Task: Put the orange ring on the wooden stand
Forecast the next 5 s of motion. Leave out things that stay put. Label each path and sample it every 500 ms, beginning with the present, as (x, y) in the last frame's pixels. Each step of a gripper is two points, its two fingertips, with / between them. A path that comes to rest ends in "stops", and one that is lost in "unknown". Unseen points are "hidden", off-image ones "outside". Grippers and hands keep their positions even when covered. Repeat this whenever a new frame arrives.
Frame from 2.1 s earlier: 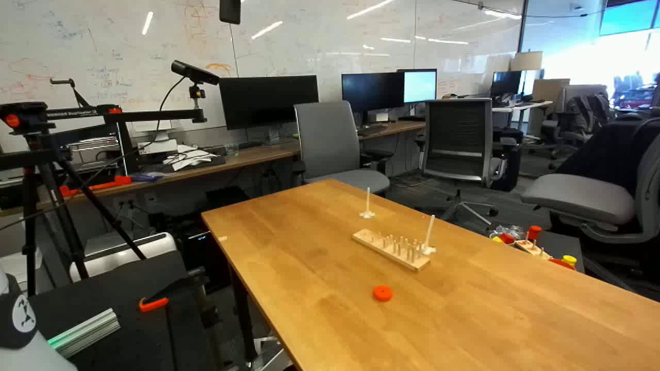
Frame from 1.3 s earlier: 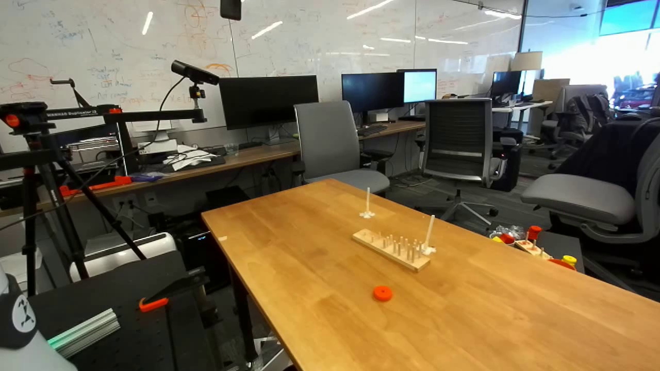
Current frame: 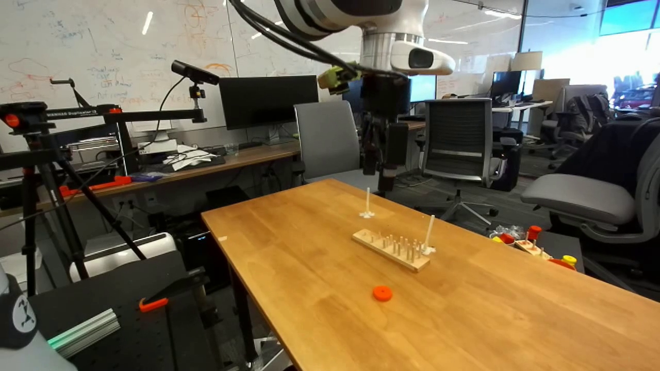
gripper: (386, 191)/(370, 176) (389, 201)/(373, 185) (385, 247)/(372, 227) (392, 277)/(378, 255) (396, 291)/(382, 270) (388, 295)/(377, 273) (388, 296)/(378, 273) (386, 302)/(377, 278) (386, 304)/(377, 280) (386, 308)/(379, 282) (387, 309)/(384, 293)

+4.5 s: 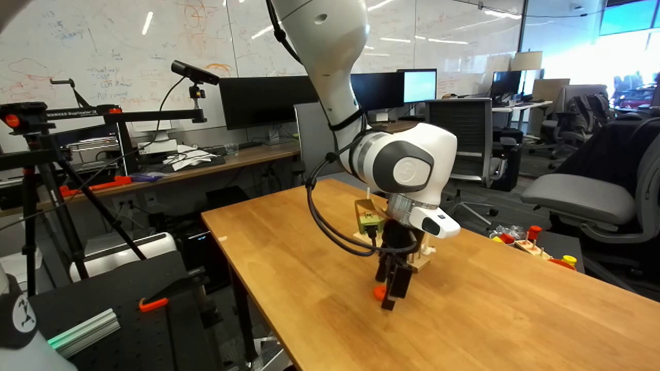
orange ring: (383, 294) (386, 289) (390, 285) (394, 279) (388, 249) (382, 219) (381, 219) (380, 220) (379, 222) (379, 225) (378, 229)
gripper: (387, 308)/(380, 283) (387, 308)/(384, 294) (392, 308)/(391, 295) (397, 287)/(395, 274) (390, 250)/(387, 240) (386, 223)/(382, 215) (385, 217)/(380, 209) (383, 221)/(379, 213) (383, 227)/(379, 220) (383, 234)/(378, 226) (383, 234)/(379, 226)

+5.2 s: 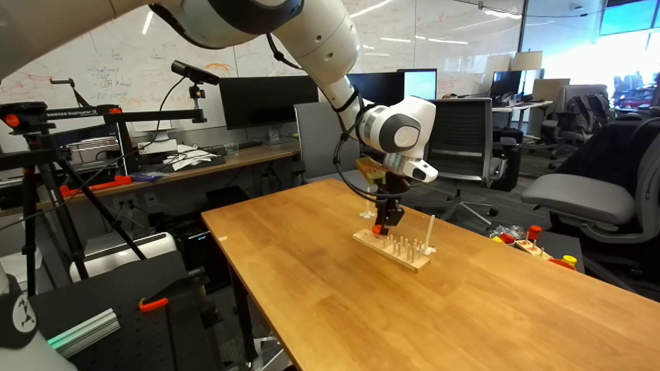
gripper: (383, 234)/(379, 227) (385, 236)/(381, 228) (385, 236)/(381, 228) (384, 235)/(379, 227) (384, 234)/(380, 226) (385, 235)/(381, 227) (385, 236)/(381, 229) (381, 239)/(377, 231) (379, 241)/(375, 233) (387, 228)/(377, 212) (397, 162)/(382, 152)

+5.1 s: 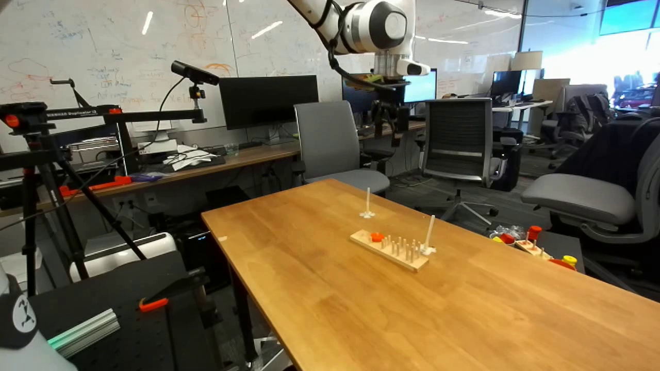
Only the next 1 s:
gripper: (396, 147)/(379, 140) (392, 108)/(373, 107) (387, 103)/(368, 102)

